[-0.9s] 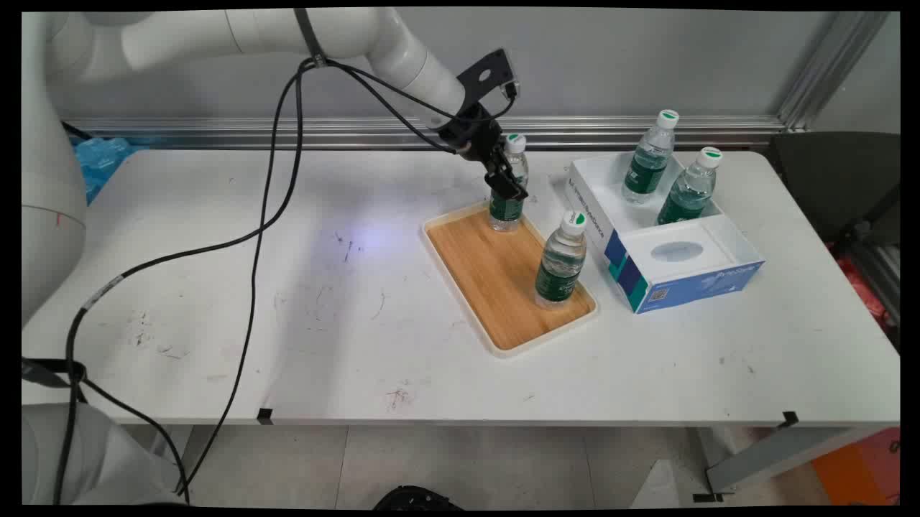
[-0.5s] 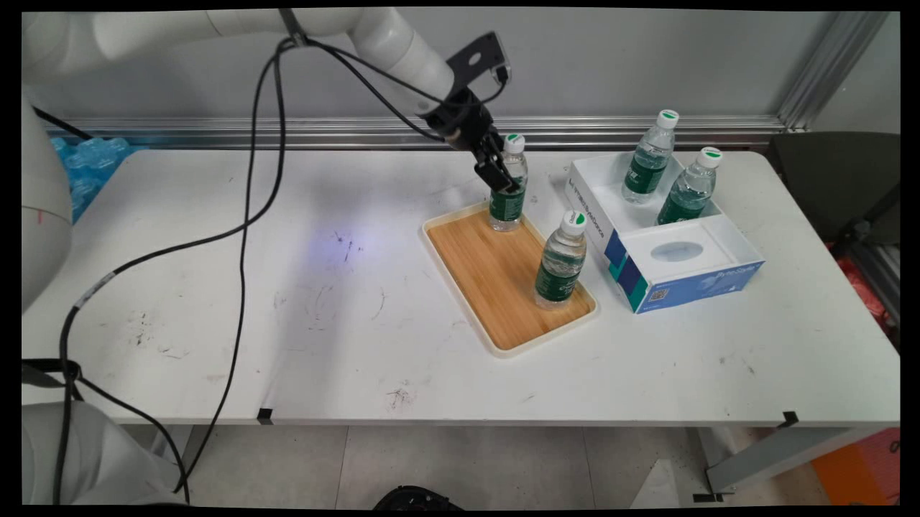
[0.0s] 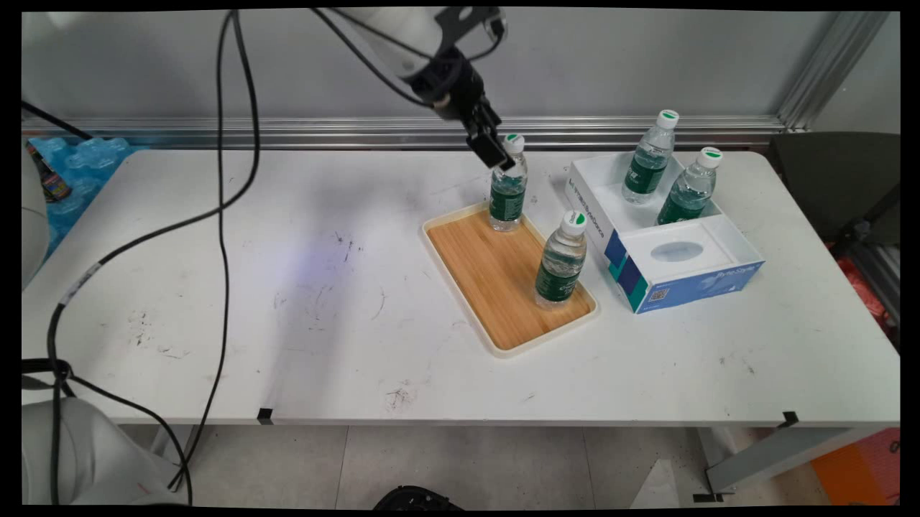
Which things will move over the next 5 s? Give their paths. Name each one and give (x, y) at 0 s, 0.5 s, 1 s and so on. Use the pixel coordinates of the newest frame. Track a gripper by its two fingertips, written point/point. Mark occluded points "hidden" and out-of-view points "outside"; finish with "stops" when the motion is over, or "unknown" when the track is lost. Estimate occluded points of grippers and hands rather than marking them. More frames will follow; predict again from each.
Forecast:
clear water bottle with green label: (650, 158) (650, 158) (650, 158) (650, 158) (650, 158) (650, 158) (650, 158) (649, 156) (651, 153) (664, 131) (670, 92)
black robot gripper: (507, 168)/(502, 145) (525, 132)/(517, 111) (561, 129)/(551, 110) (598, 129)/(587, 110) (630, 135)/(618, 117) (647, 154)/(634, 136) (657, 163)/(644, 144) (661, 164)/(648, 146) (665, 162)/(652, 143) (679, 141)/(666, 122) (686, 105)/(673, 86)

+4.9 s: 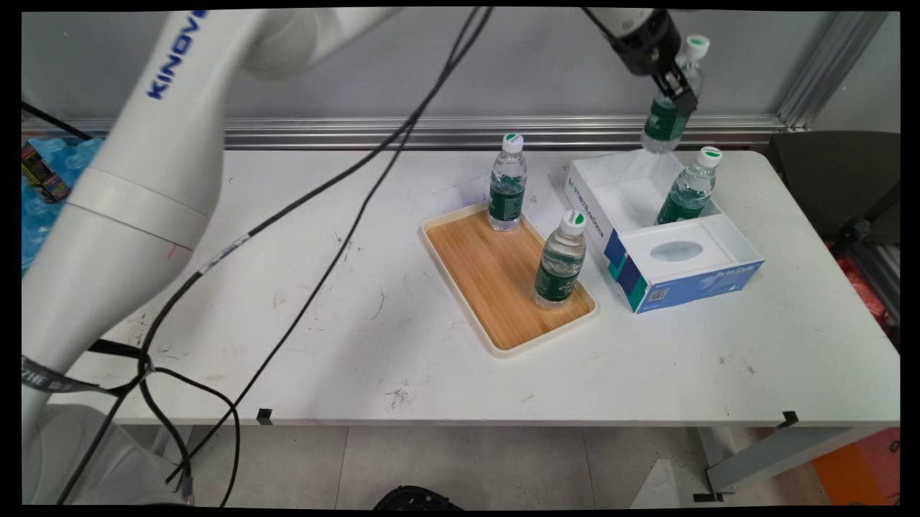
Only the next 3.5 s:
clear water bottle with green label: (674, 96) (641, 70) (574, 78) (507, 98) (461, 130) (455, 165) (467, 194) (474, 210)
black robot gripper: (690, 109)/(677, 90) (658, 81)/(647, 62) (589, 91)/(580, 70) (520, 112)/(515, 89) (470, 145)/(470, 119) (460, 180)/(463, 154) (474, 210)/(473, 184) (483, 227)/(478, 201)

